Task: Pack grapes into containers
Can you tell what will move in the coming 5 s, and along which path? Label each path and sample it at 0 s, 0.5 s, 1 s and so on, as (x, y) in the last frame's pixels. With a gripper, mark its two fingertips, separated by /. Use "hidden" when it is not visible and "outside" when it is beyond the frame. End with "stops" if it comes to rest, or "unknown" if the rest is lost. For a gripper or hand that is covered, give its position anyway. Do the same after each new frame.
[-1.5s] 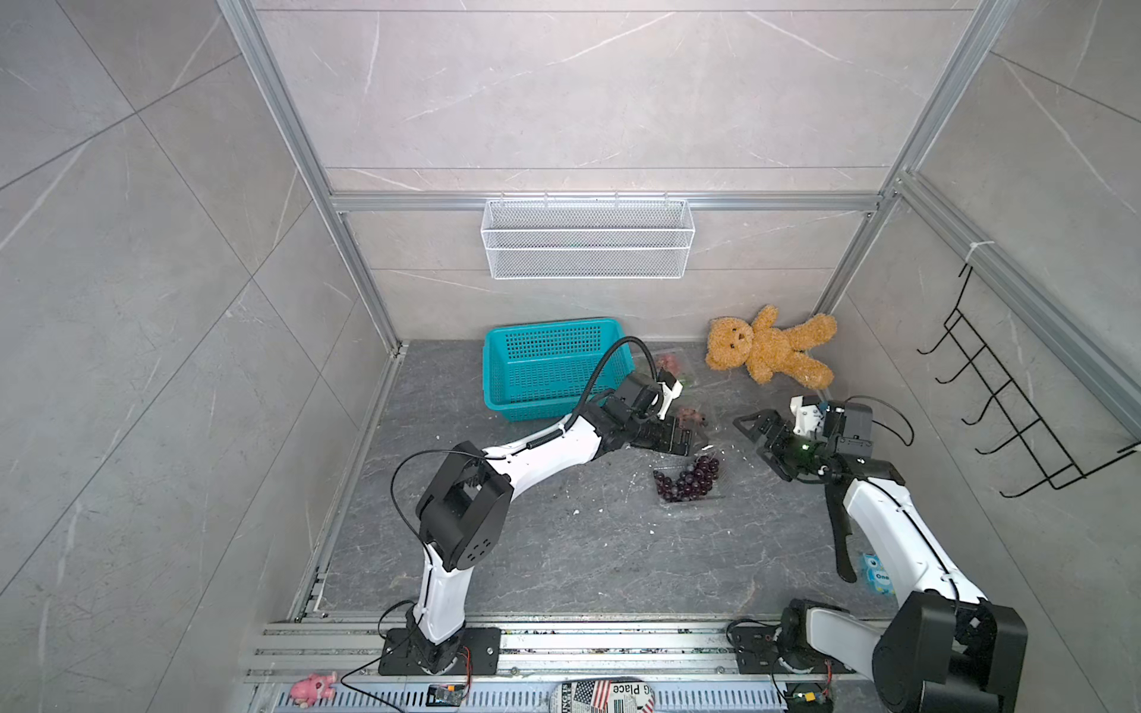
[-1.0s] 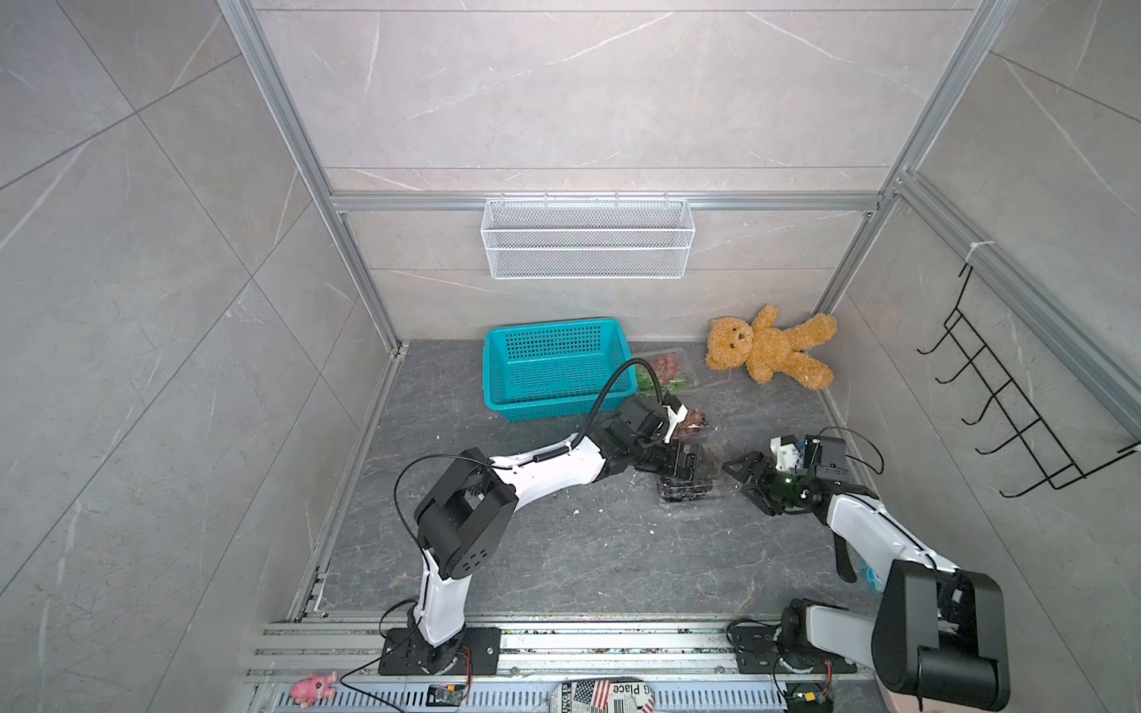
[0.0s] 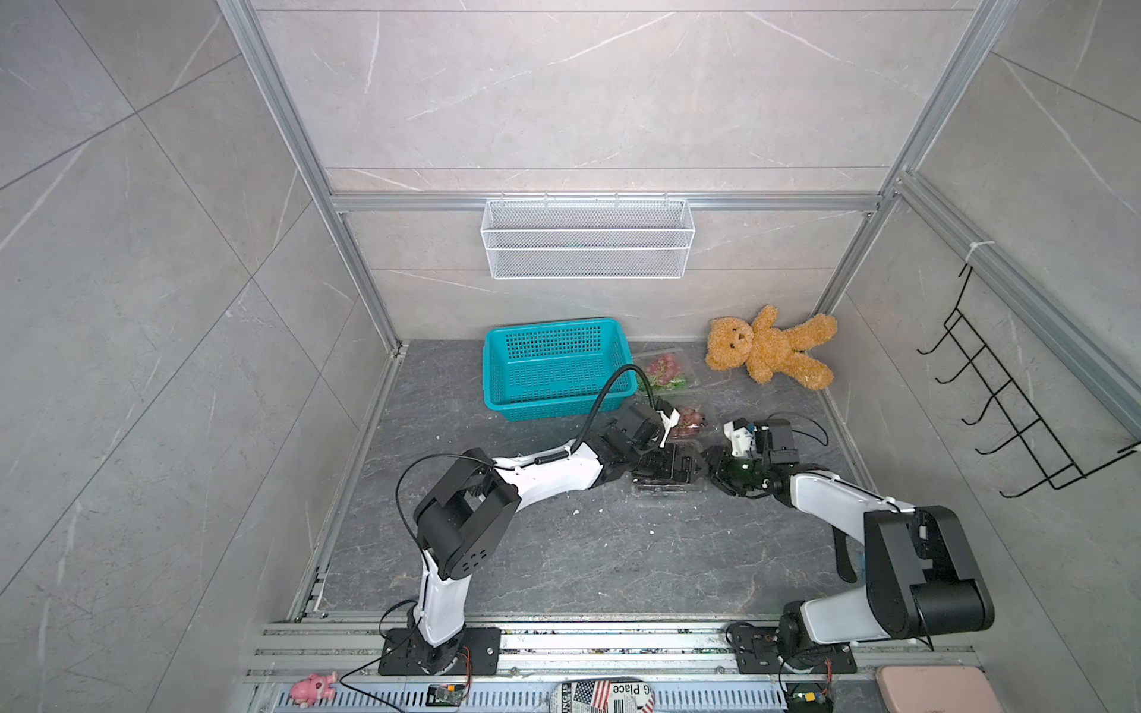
clear clamshell container of dark grapes: (665, 469) (659, 468) (653, 468) (648, 467) (646, 466) stops
robot's left gripper: (669, 467)/(706, 469) (644, 462)/(681, 461) (645, 461)/(681, 460) (644, 461)/(681, 460) (644, 461)/(681, 460) (644, 461)/(681, 460) (644, 461)/(681, 460) (644, 461)/(681, 460) (643, 461)/(680, 460) (626, 449)/(664, 447) (577, 484)/(599, 470)
robot's right gripper: (688, 463)/(701, 473) (672, 456)/(691, 468) (699, 476)/(710, 488) (693, 483)/(700, 492) (691, 482)/(696, 489) (686, 481)/(689, 487) (683, 483)/(686, 489) (680, 484)/(683, 489) (679, 483)/(680, 486) (682, 467)/(690, 477) (666, 452)/(686, 464)

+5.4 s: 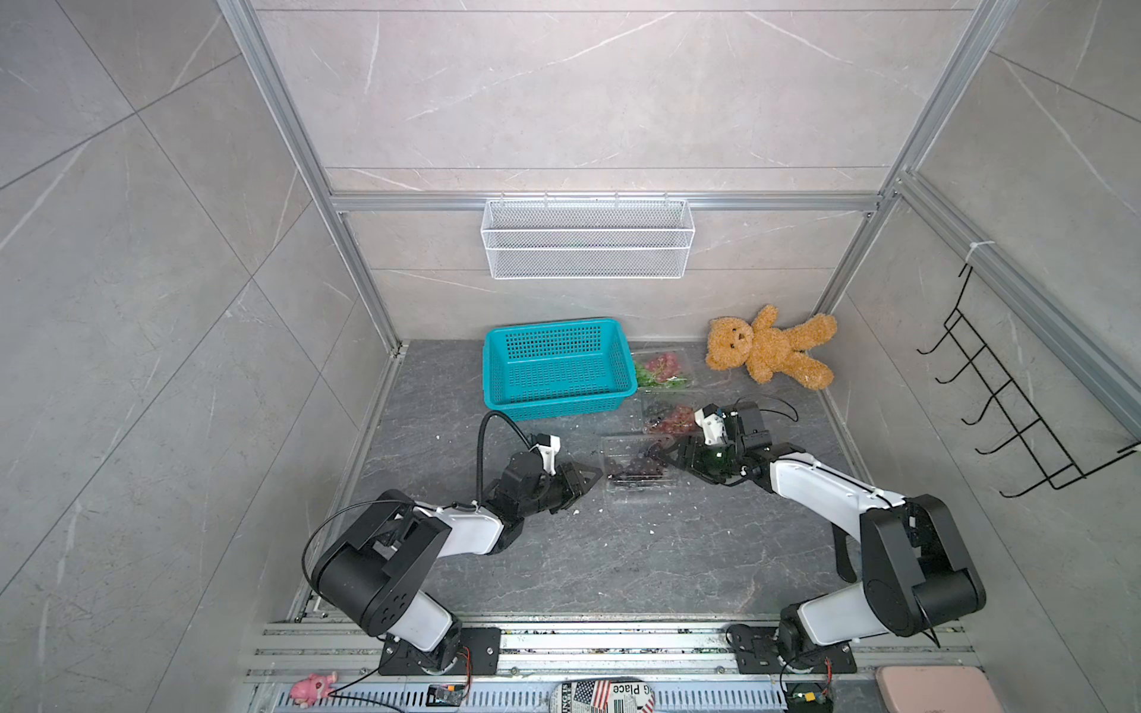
clear clamshell container of dark grapes: (636, 463) (636, 463) (636, 463) (636, 463) (636, 463) (636, 463) (643, 465) (661, 471) (673, 471) stops
robot's left gripper: (592, 482)/(602, 474) (601, 490)/(608, 484) (604, 492)/(609, 488) (607, 489)/(608, 488) (587, 490)/(608, 477) (582, 476)/(613, 457) (606, 471)/(636, 453) (630, 479)/(662, 464) (642, 480)/(674, 464) (652, 471)/(684, 456) (650, 473)/(682, 458)
robot's right gripper: (662, 456)/(682, 466) (662, 458)/(681, 467) (662, 458)/(681, 467) (662, 458)/(681, 467) (665, 457)/(686, 466) (666, 464)/(687, 473) (663, 463)/(683, 471) (686, 464)/(705, 473) (700, 467)/(720, 477) (708, 461)/(729, 471) (707, 459)/(732, 470)

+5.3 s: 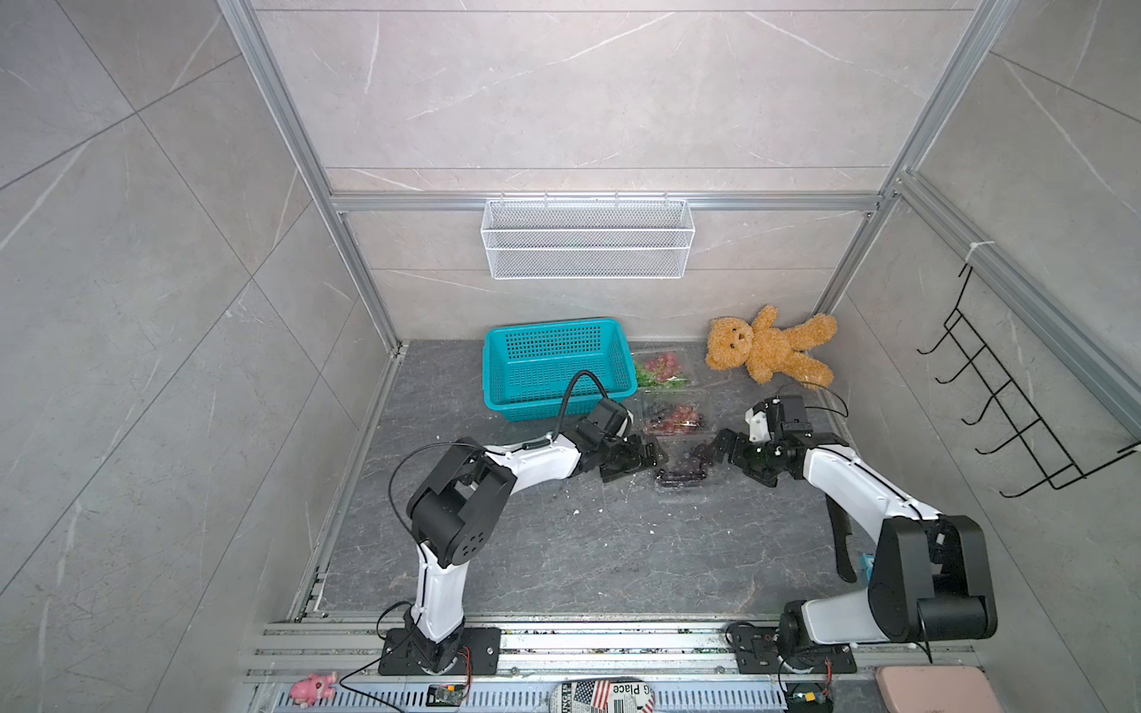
robot's left gripper: (631, 470)/(666, 458) (457, 407)/(498, 390) (392, 484)/(434, 463) (401, 468)/(445, 450) (418, 459)/(461, 448) stops
robot's right gripper: (707, 451)/(743, 469) (743, 415)/(785, 435) (754, 427)/(797, 446) (729, 439)/(776, 447) stops

